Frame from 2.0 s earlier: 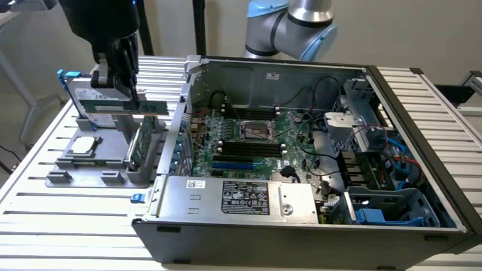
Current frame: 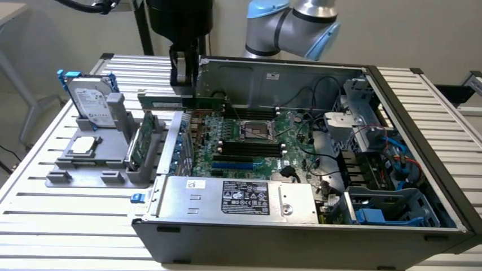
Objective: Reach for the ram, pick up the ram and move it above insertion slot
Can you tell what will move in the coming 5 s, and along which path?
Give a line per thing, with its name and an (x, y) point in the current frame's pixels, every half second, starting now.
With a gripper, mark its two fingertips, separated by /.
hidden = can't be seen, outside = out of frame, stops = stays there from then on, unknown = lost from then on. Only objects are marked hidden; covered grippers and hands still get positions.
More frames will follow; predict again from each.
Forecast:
green RAM stick: (182, 103) (194, 101) (207, 100) (219, 98) (229, 95) (237, 91) (243, 89) (248, 87) (252, 86) stops
gripper: (193, 104)/(193, 105) (207, 103)/(207, 105) (221, 103)/(221, 104) (232, 100)/(232, 102) (239, 95)/(239, 97) (247, 92)/(247, 93) (254, 89)/(254, 91) (258, 88)/(259, 89) (261, 87)/(262, 88) (262, 85)/(263, 86) (262, 83)/(262, 84)

